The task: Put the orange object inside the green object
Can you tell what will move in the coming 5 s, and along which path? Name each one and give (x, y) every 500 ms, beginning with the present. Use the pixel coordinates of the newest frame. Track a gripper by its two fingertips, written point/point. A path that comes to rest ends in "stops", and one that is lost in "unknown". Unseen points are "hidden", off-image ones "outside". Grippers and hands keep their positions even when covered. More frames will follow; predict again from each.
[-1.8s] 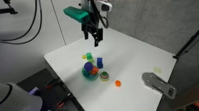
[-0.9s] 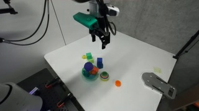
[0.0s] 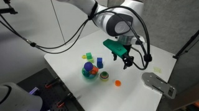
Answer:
small orange cup: (118, 83) (118, 83) (118, 83) (118, 83) (118, 83) (118, 83) (118, 83) (119, 84) (119, 84) (118, 81) (115, 75)
gripper: (124, 69)/(115, 61) (130, 78)/(120, 70) (133, 82)/(123, 74) (132, 83)/(123, 76) (130, 89)/(121, 81) (128, 91)/(120, 83) (127, 91)/(119, 84) (126, 90)/(119, 84) (122, 88)/(120, 87) (121, 84)/(121, 84) (119, 76)/(118, 76)

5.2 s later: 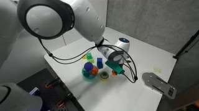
small orange cup: (114, 72) (108, 70) (105, 72) (104, 73) stops
gripper: (116, 74)/(116, 74) (110, 72)/(110, 72) (107, 74)/(106, 73) (106, 75)/(106, 74) (108, 76)/(104, 73) (110, 77)/(103, 71) (108, 73)/(101, 67) (107, 71)/(100, 64) (105, 71)/(98, 65) (104, 74)/(97, 68) (106, 73)/(99, 67)

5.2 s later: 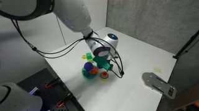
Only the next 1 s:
gripper: (107, 71)/(100, 65) (105, 64)/(98, 58) (98, 61)/(91, 56)

